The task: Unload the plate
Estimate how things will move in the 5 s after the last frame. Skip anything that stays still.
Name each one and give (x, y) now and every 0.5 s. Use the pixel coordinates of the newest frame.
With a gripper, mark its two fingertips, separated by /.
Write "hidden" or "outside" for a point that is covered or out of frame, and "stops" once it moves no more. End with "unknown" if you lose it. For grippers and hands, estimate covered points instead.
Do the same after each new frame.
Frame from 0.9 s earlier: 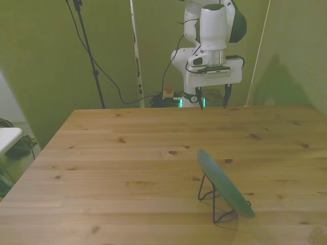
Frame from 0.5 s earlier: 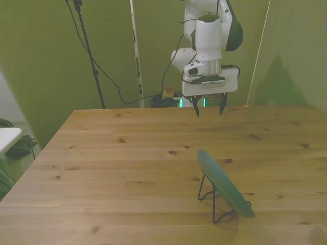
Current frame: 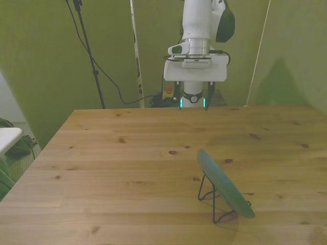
green plate: (225, 184) (225, 184) (225, 184) (225, 184) (225, 184) (225, 184) (225, 184) (239, 175) (253, 166) (268, 133) (235, 114)
gripper: (180, 108)/(203, 108) (164, 109)/(193, 111) (170, 126)/(202, 129) (192, 145)/(226, 150) (187, 153)/(220, 161) (188, 154)/(218, 162) (193, 156)/(206, 160) (196, 159)/(199, 159) (213, 149)/(213, 149) (242, 103)/(242, 103) (220, 88)/(220, 88)

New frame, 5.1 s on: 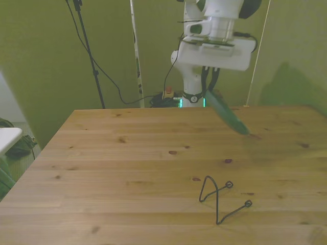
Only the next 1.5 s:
green plate: (226, 112) (217, 136) (215, 138) (213, 139)
gripper: (210, 92)/(210, 92) (195, 124)/(195, 124) (186, 133)/(186, 133) (188, 135)/(188, 135)

